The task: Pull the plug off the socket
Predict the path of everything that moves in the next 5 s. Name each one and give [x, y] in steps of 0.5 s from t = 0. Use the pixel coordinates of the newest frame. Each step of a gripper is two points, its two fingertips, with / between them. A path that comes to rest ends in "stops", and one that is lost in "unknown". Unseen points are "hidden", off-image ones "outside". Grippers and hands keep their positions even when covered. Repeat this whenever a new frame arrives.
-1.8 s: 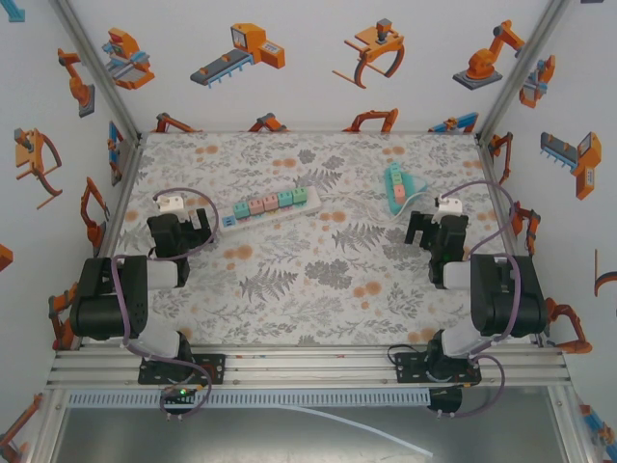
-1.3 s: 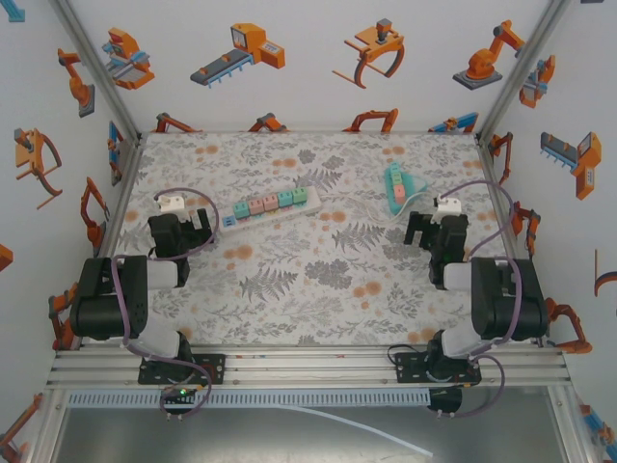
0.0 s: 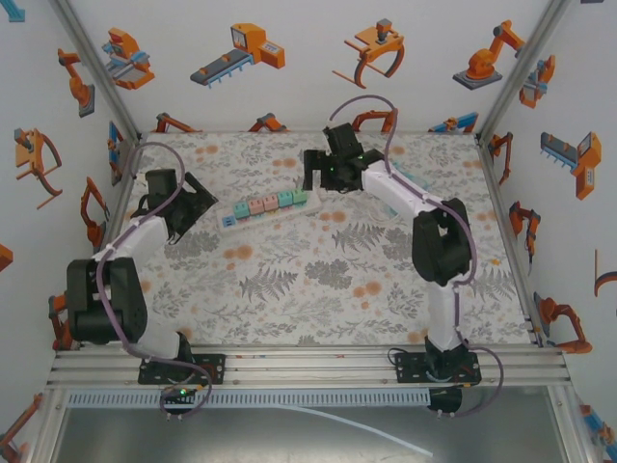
white power strip: [270, 209] [270, 209] [283, 226] [300, 247] [311, 262] [314, 268] stops
green plug: [300, 195] [300, 195] [315, 215] [334, 240] [347, 257] [350, 262] stops
teal plug: [284, 199] [284, 199] [299, 217] [318, 240] [330, 257] [334, 262] stops
pink plug: [270, 203] [270, 203] [284, 220] [302, 241] [314, 257] [316, 263] stops
pink plug: [255, 206] [255, 206] [269, 222] [286, 241] [297, 256] [300, 263] stops
teal plug: [241, 209] [241, 209] [254, 224] [271, 242] [282, 256] [283, 263] stops
robot's left gripper: [188, 209]/[206, 191] [199, 213]/[210, 202] [213, 206]/[221, 199] [235, 225]/[242, 221] [256, 241]/[264, 238] [252, 252]/[263, 249] [249, 238]/[263, 236] [251, 249]/[268, 249] [251, 252]/[269, 252] stops
robot's right gripper: [307, 170]/[337, 172] [311, 170]/[330, 174] [313, 181]/[325, 185] [341, 212]/[353, 217] [364, 240]/[376, 245] [363, 219]/[381, 224] [354, 223]/[374, 202] [342, 263]/[344, 238] [340, 270]/[340, 255] [337, 265]/[336, 255] [336, 265]/[336, 255]

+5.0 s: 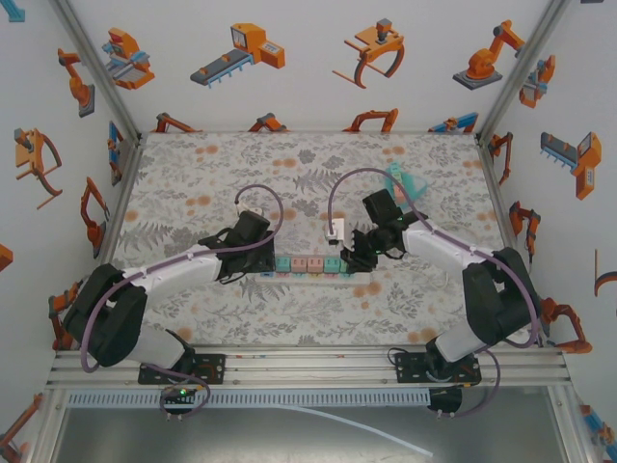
green plug: [348, 264] [348, 263] [347, 261] [354, 259] [362, 265] [361, 293] [356, 303] stops
robot's left gripper: [255, 253]/[273, 252] [255, 253]/[272, 252] [255, 252]/[273, 252] [247, 257]/[268, 258] [252, 237]/[277, 243] [286, 263]/[301, 284] [295, 269]/[310, 293] [292, 265]/[309, 288] [272, 250]/[297, 270] [229, 242]/[263, 247] [224, 244]/[250, 242]
robot's right gripper: [336, 265]/[336, 255] [335, 267]/[335, 257] [336, 263]/[336, 253] [342, 229]/[349, 222] [365, 248]/[373, 250] [366, 280]/[373, 285] [358, 285]/[365, 291] [364, 283]/[378, 294] [377, 252]/[400, 252] [345, 254]/[358, 230] [320, 265]/[322, 244]

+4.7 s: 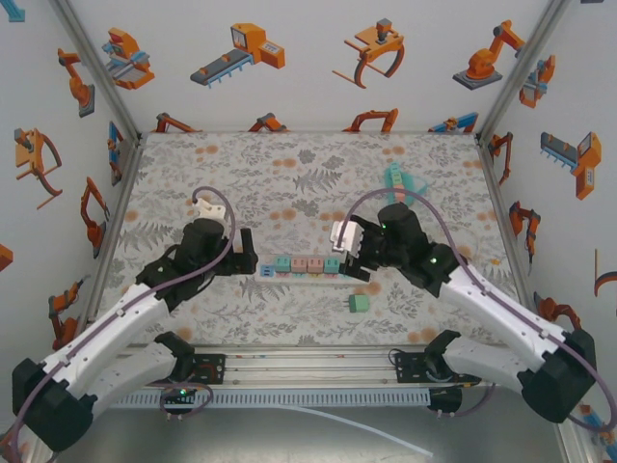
teal plug: [332, 265] [332, 265] [332, 265] [332, 265] [332, 265] [332, 264] [334, 259] [343, 255] [367, 273] [381, 291] [382, 302]
robot's left gripper: [220, 242]/[253, 243] [232, 247]/[257, 244] [244, 256]/[265, 254] [248, 257]/[266, 254] [249, 257]/[267, 256] [250, 255]/[268, 255] [250, 254]/[268, 255] [245, 255]/[266, 255] [252, 237]/[275, 239] [292, 267]/[311, 292] [298, 269]/[315, 297]
robot's right gripper: [332, 259]/[339, 233] [318, 269]/[319, 252] [316, 270]/[317, 255] [317, 267]/[317, 256] [317, 266]/[317, 256] [317, 266]/[318, 256] [318, 258]/[319, 247] [334, 241]/[339, 231] [377, 237]/[384, 239] [386, 271]/[392, 275] [384, 281]/[391, 285]

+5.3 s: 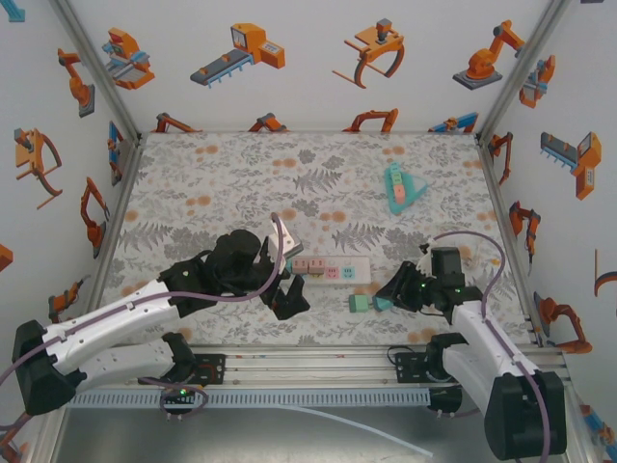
robot's left gripper: [296, 266]/[314, 294] [293, 262]/[312, 290] [271, 251]/[297, 275] [230, 243]/[264, 253] [219, 250]/[253, 253] [232, 257]/[258, 257] [240, 257]/[262, 257] [245, 257]/[266, 257] stops
robot's right gripper: [385, 279]/[394, 285] [393, 282]/[405, 290] [402, 255]/[414, 261] [361, 240]/[374, 230] [320, 266]/[322, 246] [308, 271]/[308, 255] [306, 269]/[306, 257] [303, 266]/[304, 255] stops

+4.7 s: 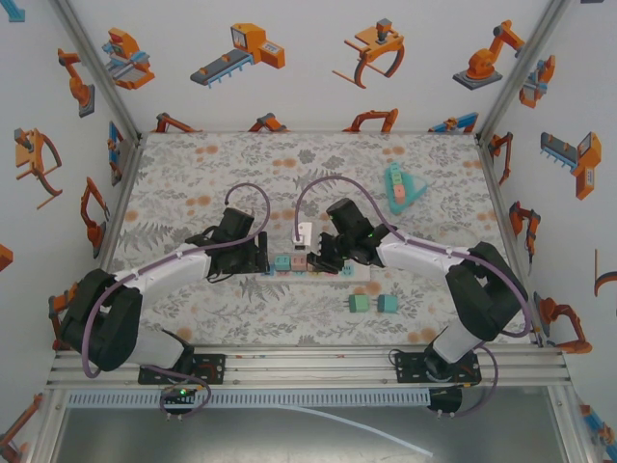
pink plug: [315, 263] [315, 261] [316, 245] [332, 262] [328, 290] [325, 298] [328, 302] [330, 303] stops
robot's left gripper: [245, 256]/[267, 255] [245, 255]/[267, 255] [237, 255]/[265, 254] [260, 244]/[282, 255] [287, 271]/[300, 296] [289, 273]/[306, 303] [287, 270]/[305, 299] [283, 266]/[303, 295] [280, 266]/[301, 294] [257, 253]/[286, 275] [218, 248]/[252, 253]
robot's right gripper: [302, 264]/[304, 253] [303, 261]/[305, 251] [308, 237]/[313, 228] [346, 225]/[355, 227] [333, 271]/[341, 275] [328, 278]/[337, 282] [329, 283]/[340, 287] [333, 285]/[346, 290] [340, 280]/[354, 285] [330, 252]/[351, 248] [305, 262]/[318, 242]

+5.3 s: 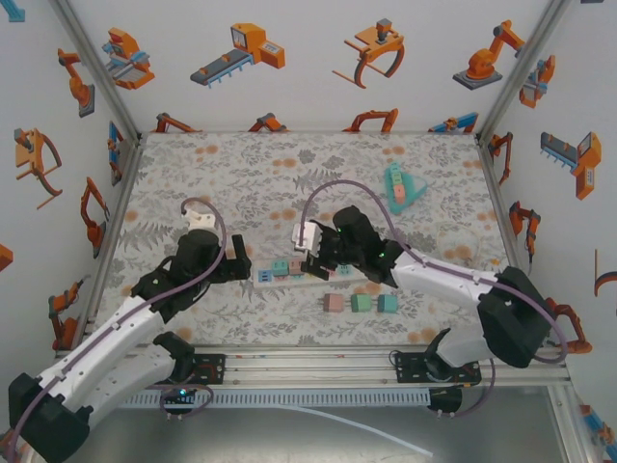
pink plug: [296, 266] [296, 266] [296, 266] [297, 266] [298, 266] [299, 265] [300, 264] [298, 259] [306, 236] [307, 259] [306, 280]
robot's left gripper: [212, 250]/[245, 248] [228, 260]/[258, 256] [237, 264]/[261, 261] [240, 263]/[261, 260] [242, 263]/[262, 261] [245, 260]/[266, 258] [245, 260]/[266, 258] [245, 260]/[265, 258] [237, 263]/[259, 261] [236, 250]/[260, 249] [258, 255]/[276, 270]
robot's right gripper: [293, 261]/[298, 238] [287, 271]/[287, 253] [288, 272]/[287, 257] [288, 271]/[287, 258] [286, 269]/[286, 258] [288, 266]/[289, 256] [288, 266]/[289, 256] [288, 258]/[290, 247] [300, 223]/[308, 217] [313, 247]/[322, 248] [304, 272]/[314, 274]

